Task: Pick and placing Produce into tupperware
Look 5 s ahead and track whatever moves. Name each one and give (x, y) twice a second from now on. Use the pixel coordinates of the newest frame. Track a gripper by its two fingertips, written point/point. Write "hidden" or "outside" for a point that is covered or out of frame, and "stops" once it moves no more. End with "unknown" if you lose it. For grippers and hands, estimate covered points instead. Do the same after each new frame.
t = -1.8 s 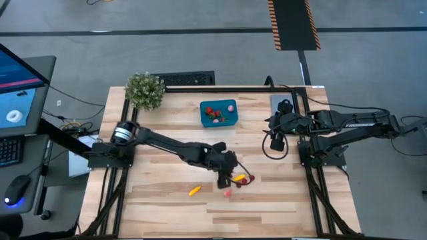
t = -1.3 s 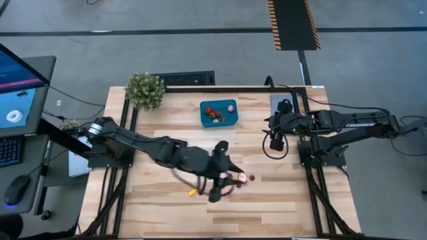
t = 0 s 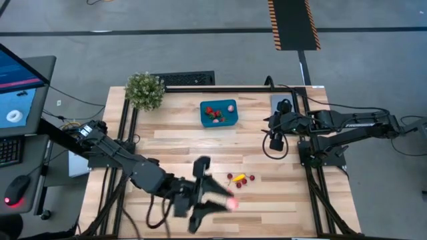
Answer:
pale pink toy peach: (232, 203) (231, 171) (232, 144) (238, 138) (239, 141) (244, 172) (234, 147) hidden hidden hidden hidden
robot's left gripper: (234, 198)/(233, 208) (231, 147)/(234, 155) (231, 137)/(235, 145) (238, 133)/(242, 140) (238, 132)/(238, 138) (246, 165)/(246, 176) (235, 141)/(236, 150) (225, 116)/(229, 123) (222, 110)/(226, 115) stops

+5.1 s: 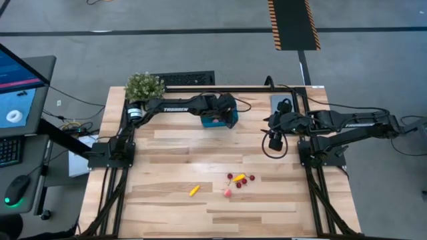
robot's left gripper: (225, 110)/(229, 114) (224, 107)/(228, 111) (225, 112)/(229, 116) (224, 111)/(230, 116) (229, 113)/(234, 120) (228, 147)/(232, 156) (233, 177)/(235, 188) (227, 180)/(229, 193) (230, 183)/(231, 195) (230, 187)/(231, 199) (229, 188)/(230, 199)

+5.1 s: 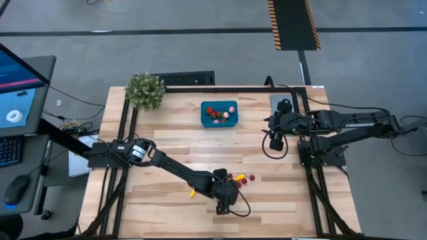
pink toy peach: hidden hidden hidden hidden (251, 205) (251, 206) hidden hidden (241, 239) (230, 160) (230, 141)
robot's left gripper: (229, 188)/(230, 198) (230, 189)/(230, 195) (235, 190)/(237, 196) (243, 194)/(244, 201) (251, 200)/(252, 208) (253, 200)/(254, 209) (260, 235)/outside outside outside (230, 153)/(237, 161) (229, 134)/(237, 140)

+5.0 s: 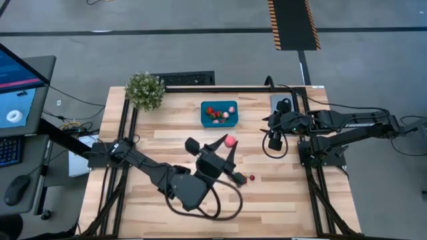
pink toy peach: (230, 141) (252, 155) (251, 154) (254, 155) (240, 131) hidden hidden hidden hidden hidden hidden
robot's left gripper: (229, 134)/(237, 140) (253, 149)/(259, 155) (254, 147)/(256, 151) (259, 153)/(264, 162) (237, 128)/(242, 133) (226, 109)/(230, 112) (223, 116)/(227, 119) (222, 112)/(226, 115) (223, 116)/(227, 119) (223, 116)/(229, 120) (223, 116)/(230, 121)

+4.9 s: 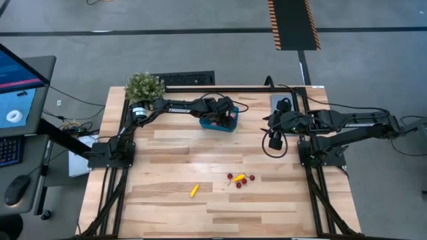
robot's left gripper: (223, 116)/(230, 121) (222, 115)/(229, 120) (221, 112)/(229, 117) (221, 106)/(229, 112) (225, 117)/(232, 124) (227, 144)/(234, 152) (220, 161)/(227, 170) (214, 168)/(221, 176) (207, 172)/(214, 180) (195, 174)/(203, 182) (191, 175)/(199, 183)

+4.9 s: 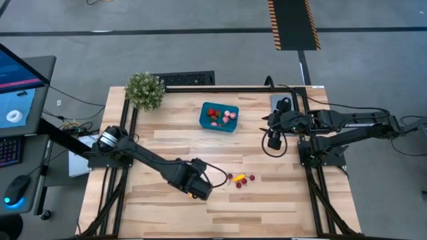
yellow toy banana: (194, 191) hidden hidden hidden hidden hidden hidden hidden hidden (226, 189) (239, 199)
robot's left gripper: (191, 175)/(199, 183) (188, 175)/(197, 183) (188, 175)/(196, 183) (189, 179)/(197, 187) (189, 182)/(197, 190) (190, 186)/(198, 193) (190, 188)/(197, 196) (190, 190)/(193, 193) (194, 190)/(195, 191) (218, 190)/(220, 192) (242, 195)/(242, 197)

